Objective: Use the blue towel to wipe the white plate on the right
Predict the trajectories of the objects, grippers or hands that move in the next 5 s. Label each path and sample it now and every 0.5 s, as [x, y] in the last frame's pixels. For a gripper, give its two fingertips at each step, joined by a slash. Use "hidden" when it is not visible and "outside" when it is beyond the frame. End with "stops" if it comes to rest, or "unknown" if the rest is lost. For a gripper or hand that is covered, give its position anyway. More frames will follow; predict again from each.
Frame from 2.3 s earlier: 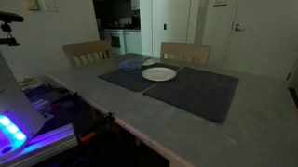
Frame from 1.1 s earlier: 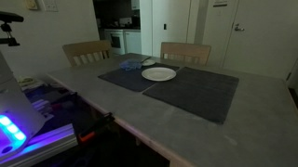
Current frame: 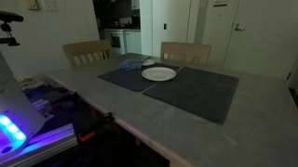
gripper: [113, 9]/[102, 7] [116, 11]/[105, 9] [116, 11]/[105, 9] [115, 13]/[104, 12] [119, 28]/[109, 26] [121, 36]/[111, 34] [122, 36]/[112, 34] [123, 46]/[113, 44] [126, 60]/[116, 57] [129, 66]/[119, 63] [130, 70]/[121, 66]

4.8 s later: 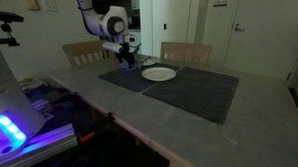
blue towel: [130, 65] [131, 65] [131, 65] [133, 63] [138, 53] [144, 45] [148, 43] [151, 44] [154, 46] [153, 56] [153, 66]
gripper: [131, 68]/[122, 65] [130, 70]/[122, 67] [130, 69]/[127, 68] [129, 67]/[128, 67] [135, 55]/[134, 55] [140, 47]/[139, 47] [146, 44]/[145, 44] [148, 45]/[147, 45] [151, 48]/[150, 48] [157, 62]/[156, 62] [152, 75]/[152, 75]

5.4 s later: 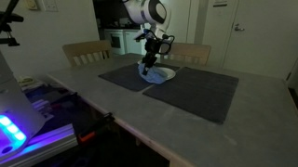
blue towel: [152, 74] [150, 73] [154, 71] [157, 69] [164, 70] [156, 70] [148, 69] [154, 69] [159, 69] [157, 69] [152, 67]
gripper: [145, 75]/[145, 75] [142, 74]/[141, 74] [146, 71]/[145, 71] [149, 71]/[149, 71] [158, 72]/[158, 72] [146, 71]/[146, 71] [139, 70]/[139, 70] [146, 69]/[146, 69] [156, 72]/[155, 71] [147, 71]/[146, 71] [143, 67]/[143, 67]

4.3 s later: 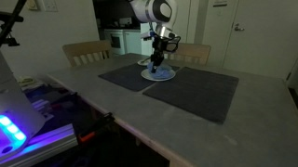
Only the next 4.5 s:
blue towel: [160, 71] [154, 68] [154, 68] [162, 70] [163, 68] [153, 60] [144, 52] [130, 49] [125, 59] [125, 65]
gripper: [154, 73]/[153, 73] [141, 68]/[141, 68] [149, 68]/[148, 67] [159, 70]/[158, 69] [159, 73]/[158, 73] [146, 68]/[145, 68] [139, 53]/[139, 53] [125, 50]/[124, 50] [121, 59]/[121, 59] [121, 66]/[121, 66]

